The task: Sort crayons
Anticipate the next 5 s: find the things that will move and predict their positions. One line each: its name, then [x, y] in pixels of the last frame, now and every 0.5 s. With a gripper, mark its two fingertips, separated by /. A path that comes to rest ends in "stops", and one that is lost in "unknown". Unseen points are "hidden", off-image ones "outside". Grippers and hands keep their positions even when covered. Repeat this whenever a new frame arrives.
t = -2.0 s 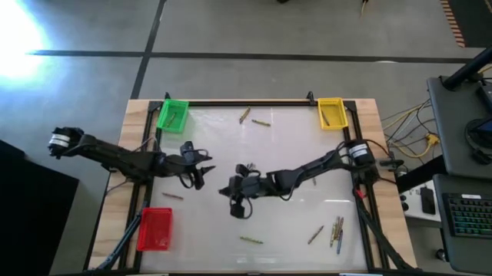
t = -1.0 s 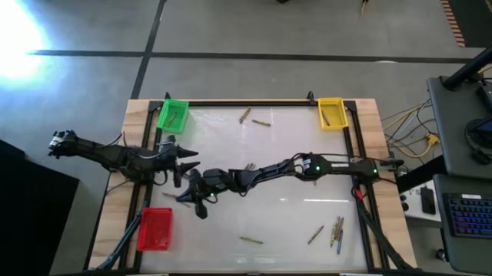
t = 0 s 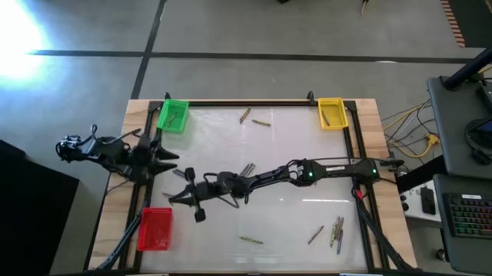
orange-red crayon: [171, 201] [181, 193] [193, 178] [193, 176] [192, 178] [185, 185] [176, 202] [163, 222] [164, 235] stops
robot's left gripper: [180, 159]/[178, 166] [183, 170]/[182, 175] [192, 175]/[190, 182] [197, 176]/[196, 183] [198, 180]/[198, 181] [189, 182]/[189, 183] [171, 213]/[171, 213] [157, 223]/[158, 225] [155, 224]/[156, 230] [191, 207]/[189, 216] [208, 198]/[208, 205]
robot's right gripper: [171, 198]/[171, 198] [183, 189]/[183, 189] [193, 173]/[193, 173] [193, 171]/[193, 171] [193, 173]/[193, 172] [206, 189]/[207, 182] [231, 178]/[234, 171] [242, 176]/[244, 169] [256, 177]/[259, 172] [257, 197]/[258, 192] [243, 189]/[245, 185]

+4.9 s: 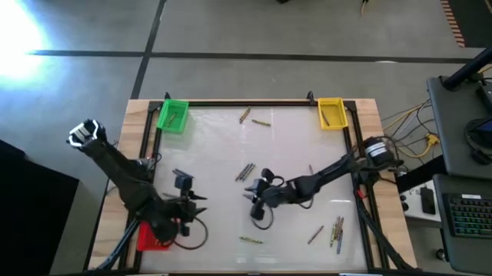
robot's left gripper: [207, 198]/[207, 206] [212, 199]/[212, 204] [217, 197]/[217, 201] [222, 182]/[223, 185] [228, 186]/[229, 190] [225, 185]/[226, 189] [221, 180]/[222, 184] [224, 180]/[225, 184] [229, 183]/[230, 187] [223, 177]/[224, 181] [197, 171]/[200, 176]
robot's right gripper: [243, 194]/[245, 190] [247, 189]/[248, 182] [251, 223]/[252, 214] [247, 243]/[246, 235] [250, 238]/[250, 231] [255, 216]/[255, 216] [283, 168]/[283, 168] [320, 124]/[320, 124] [326, 112]/[330, 110] [319, 117]/[325, 115] [289, 140]/[294, 137]

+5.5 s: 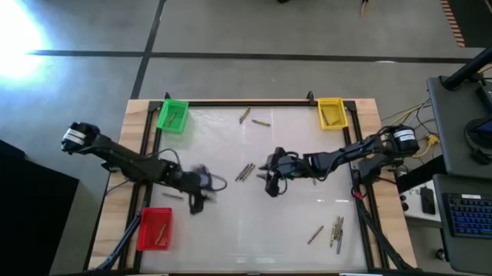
robot's left gripper: [217, 196]/[216, 201] [202, 163]/[204, 167] [195, 170]/[197, 173] [190, 173]/[193, 177] [188, 170]/[192, 176] [212, 177]/[213, 184] [220, 178]/[217, 186] [196, 165]/[199, 169] [187, 175]/[190, 178] [185, 183]/[186, 186] [165, 185]/[165, 188]
robot's right gripper: [256, 174]/[258, 168] [269, 145]/[274, 141] [273, 149]/[277, 145] [274, 149]/[277, 146] [274, 149]/[277, 146] [255, 172]/[255, 169] [261, 169]/[261, 167] [260, 164]/[261, 162] [257, 169]/[258, 168] [259, 168]/[259, 166] [262, 171]/[263, 170]

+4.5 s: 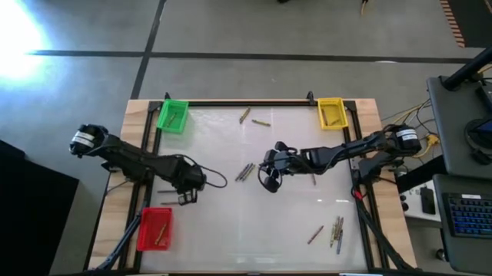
dark green crayon: hidden hidden hidden hidden hidden hidden [207, 171] [220, 165] [233, 160] hidden hidden
robot's left gripper: [185, 183]/[186, 186] [165, 185]/[165, 188] [163, 181]/[163, 185] [171, 174]/[171, 180] [172, 169]/[172, 176] [179, 169]/[178, 176] [196, 174]/[195, 181] [199, 175]/[198, 182] [221, 162]/[224, 169] [243, 148]/[249, 151] [245, 149]/[250, 154]
robot's right gripper: [259, 168]/[259, 166] [262, 171]/[263, 170] [262, 172]/[262, 170] [262, 172]/[262, 170] [262, 171]/[263, 170] [262, 172]/[263, 170] [265, 176]/[265, 174] [268, 177]/[269, 175] [277, 173]/[277, 171] [285, 167]/[285, 165] [288, 168]/[288, 167]

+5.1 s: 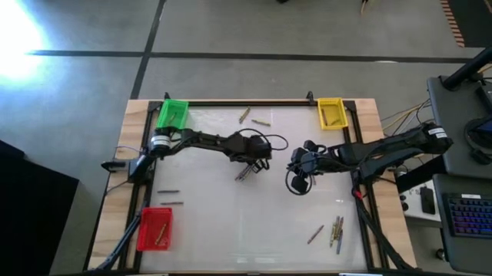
robot's left gripper: [247, 148]/[251, 154] [250, 158]/[251, 162] [241, 157]/[242, 159] [244, 153]/[245, 156] [228, 140]/[233, 149] [222, 131]/[228, 141] [220, 140]/[221, 142] [211, 122]/[212, 122] [182, 113]/[183, 113] [183, 114]/[191, 118] [221, 142]/[225, 148]
robot's right gripper: [288, 168]/[288, 167] [289, 170]/[289, 168] [287, 170]/[288, 168] [287, 170]/[288, 168] [289, 174]/[290, 172] [289, 174]/[289, 172] [289, 174]/[289, 172] [289, 173]/[289, 172] [288, 173]/[288, 171] [287, 173]/[287, 171] [289, 153]/[290, 151]

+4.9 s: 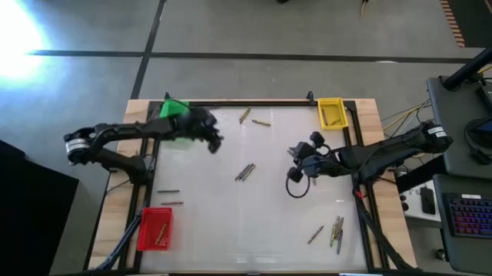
red crayon: [172, 203] [172, 203] [172, 203] [172, 203] [172, 203] [172, 203] hidden hidden hidden hidden [160, 229]
robot's left gripper: [219, 133]/[223, 138] [198, 173]/[201, 179] [186, 189]/[189, 196] [170, 186]/[173, 192] [169, 186]/[170, 191] [173, 187]/[173, 187] [170, 218]/[170, 219] [158, 216]/[159, 221] [174, 196]/[175, 203] [174, 195]/[175, 201] [178, 200]/[179, 206]

